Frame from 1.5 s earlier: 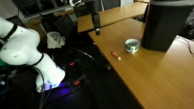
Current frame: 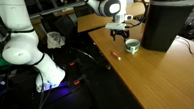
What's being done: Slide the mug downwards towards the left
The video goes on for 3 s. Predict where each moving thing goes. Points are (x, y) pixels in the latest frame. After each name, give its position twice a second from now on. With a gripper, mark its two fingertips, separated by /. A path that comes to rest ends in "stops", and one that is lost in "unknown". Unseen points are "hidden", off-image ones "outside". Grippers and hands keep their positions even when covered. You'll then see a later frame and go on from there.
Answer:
white and green mug: (132, 46) (132, 46) (132, 46) (131, 46) (120, 44) (111, 43) (108, 43)
gripper: (125, 42)/(115, 41) (130, 45)/(122, 44) (128, 46)/(125, 46) (126, 46)/(125, 46) (115, 44)/(115, 44) (105, 42)/(104, 42) (104, 43)/(103, 43)

